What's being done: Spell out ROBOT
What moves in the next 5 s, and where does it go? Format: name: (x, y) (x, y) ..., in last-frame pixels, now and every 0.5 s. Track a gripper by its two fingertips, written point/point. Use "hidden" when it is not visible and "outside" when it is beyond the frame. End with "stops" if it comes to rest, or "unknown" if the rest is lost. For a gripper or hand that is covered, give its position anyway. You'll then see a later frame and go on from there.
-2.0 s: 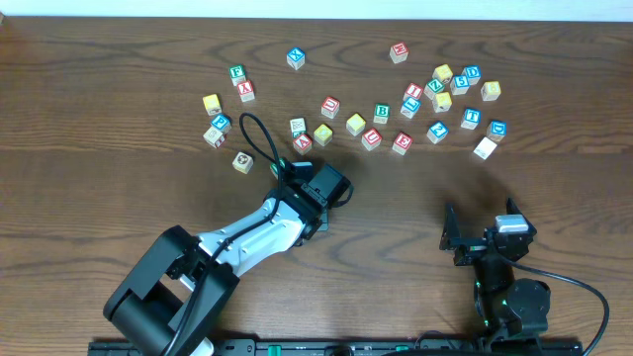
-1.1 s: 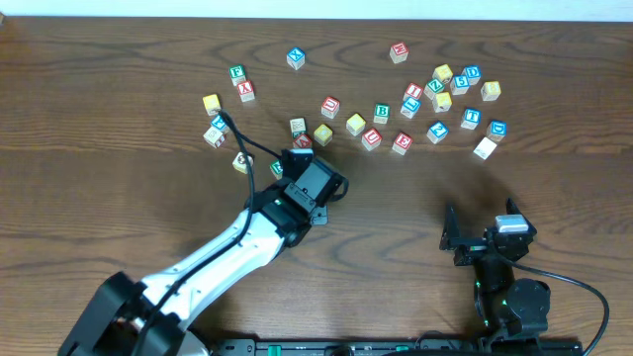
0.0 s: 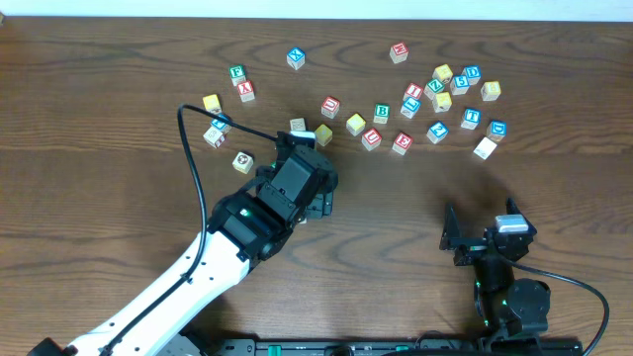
robot's left gripper: (283, 174)/(324, 180) (275, 164)/(318, 169) (264, 162)/(307, 168) (248, 164)/(292, 168) (190, 164)/(236, 159) (152, 173)/(199, 162) stops
robot's right gripper: (449, 204)/(503, 199) (449, 204)/(503, 199) (449, 204)/(503, 199) (449, 204)/(503, 199) (449, 204)/(503, 199) (449, 204)/(503, 199) (449, 204)/(503, 199) (450, 202)/(504, 197) (428, 200)/(481, 176) (380, 123)/(423, 94) (339, 91)/(386, 81)

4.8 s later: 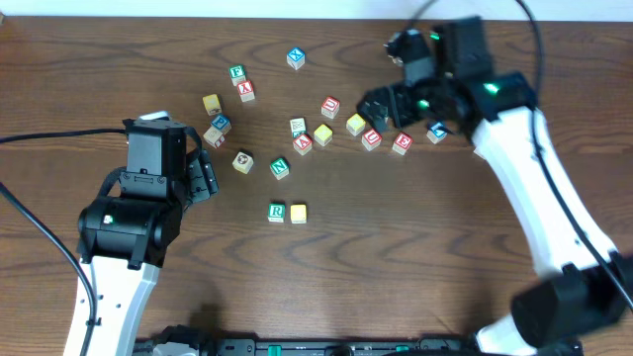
robot's right gripper: (356, 106)/(399, 91) (341, 80)/(387, 81) (357, 98)/(399, 109) (366, 93)/(400, 108) (364, 106)/(399, 118) (365, 103)/(398, 112) (368, 106)/(393, 110) (371, 107)/(397, 112) (370, 108)/(396, 114) (370, 110)/(394, 116) (379, 112)/(386, 113)

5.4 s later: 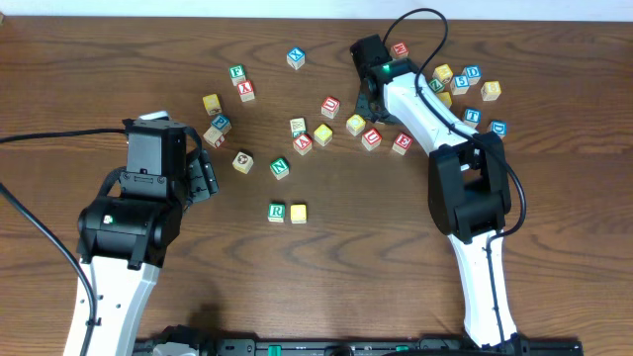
robot's right gripper: (379, 112)/(386, 114) (383, 91)/(391, 93) (364, 124)/(374, 125) (332, 166)/(342, 165) (337, 205)/(346, 205) (328, 215)/(337, 215) (329, 216)/(338, 217) (323, 213)/(332, 213) (321, 214)/(330, 214) (319, 213)/(328, 214) (315, 218)/(324, 218)

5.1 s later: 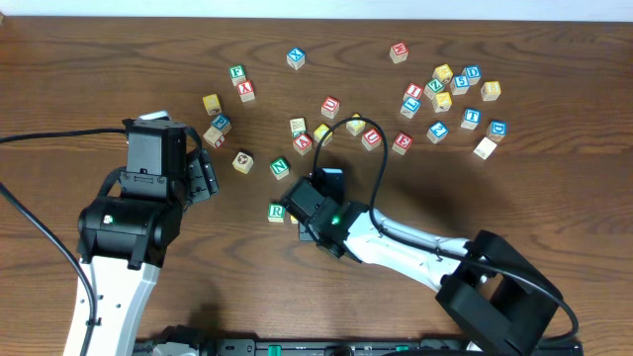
robot's right gripper: (316, 219)/(324, 219) (323, 218)/(331, 218) (321, 215)/(330, 215) (319, 213)/(327, 214) (316, 211)/(325, 211) (313, 212)/(330, 212) (312, 211)/(331, 212) (317, 204)/(336, 205) (315, 203)/(335, 204) (313, 198)/(334, 198) (327, 181)/(343, 182)

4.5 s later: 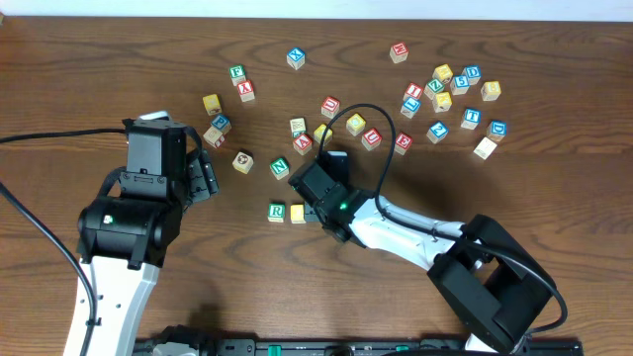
green B block: hidden (324, 211) (324, 211) (324, 211) hidden hidden hidden hidden hidden hidden (307, 214)
robot's right gripper: (313, 198)/(334, 198) (327, 181)/(343, 182) (347, 192)/(347, 192) (342, 198)/(342, 198) (334, 205)/(334, 205) (332, 206)/(332, 206) (325, 207)/(325, 207) (321, 210)/(321, 210) (317, 214)/(317, 214) (318, 214)/(318, 214) (332, 209)/(333, 209)

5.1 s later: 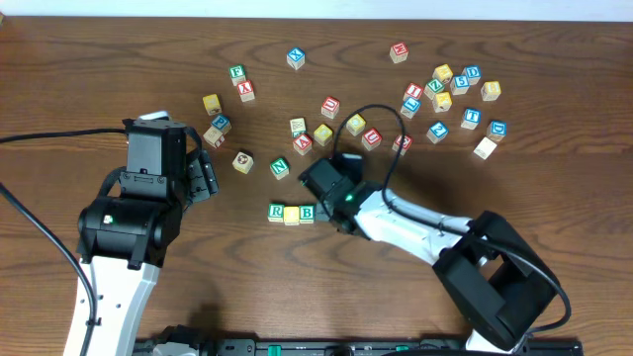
robot's right gripper: (337, 204)/(340, 204) (335, 165)/(360, 165) (331, 127)/(364, 126) (326, 108)/(361, 119) (313, 114)/(338, 132) (310, 120)/(335, 137) (316, 127)/(339, 145) (323, 131)/(335, 140) (323, 132)/(335, 141) (324, 135)/(335, 143) (326, 136)/(333, 141)

